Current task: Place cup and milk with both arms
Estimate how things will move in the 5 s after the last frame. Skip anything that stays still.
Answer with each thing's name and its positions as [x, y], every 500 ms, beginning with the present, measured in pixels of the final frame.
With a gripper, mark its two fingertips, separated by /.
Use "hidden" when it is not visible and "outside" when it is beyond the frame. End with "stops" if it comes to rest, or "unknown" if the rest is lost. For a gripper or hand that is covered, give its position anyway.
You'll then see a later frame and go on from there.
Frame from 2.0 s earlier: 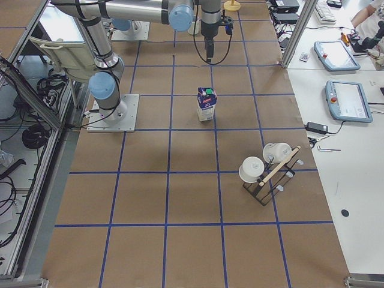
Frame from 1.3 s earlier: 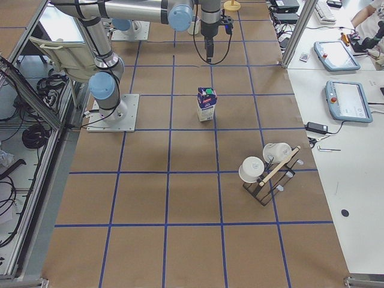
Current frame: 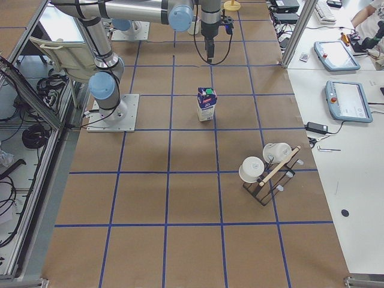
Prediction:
right gripper: [210, 62]/[209, 58] [210, 63]/[209, 58] [210, 63]/[209, 58] [212, 73]/[211, 68] [214, 82]/[212, 77] [214, 88]/[210, 83] [213, 94]/[209, 89] [212, 97]/[209, 92] [211, 97]/[209, 93] [212, 95]/[211, 92] [214, 93]/[212, 90]
left gripper: outside outside outside outside outside outside outside [194, 25]/[195, 21] [196, 26]/[196, 23] [187, 38]/[187, 35] [182, 47]/[182, 44]

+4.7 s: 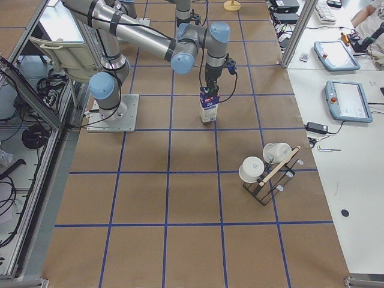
blue and white milk carton: [209, 105] [211, 102] [211, 97] [209, 89] [207, 81] [201, 74] [193, 68] [186, 64] stops
right gripper: [213, 95]/[211, 92] [214, 91]/[213, 88] [214, 86]/[213, 83] [211, 78]/[210, 75] [209, 70]/[208, 67] [203, 62]/[203, 60] [194, 57]/[194, 55] [187, 53]/[187, 51] [186, 53]/[185, 50] [186, 52]/[185, 49] [189, 52]/[189, 48]
left gripper: [183, 43]/[183, 40] [181, 50]/[181, 47] [180, 55]/[180, 52] outside outside outside outside outside outside outside outside

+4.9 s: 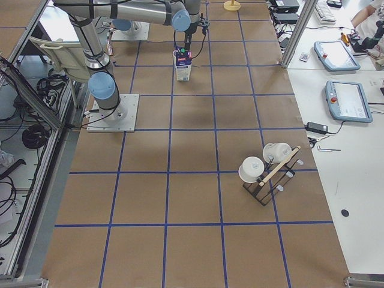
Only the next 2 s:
right gripper: [187, 52]/[187, 47] [195, 54]/[194, 50] [202, 57]/[202, 53] [204, 56]/[204, 51] [204, 54]/[204, 49]

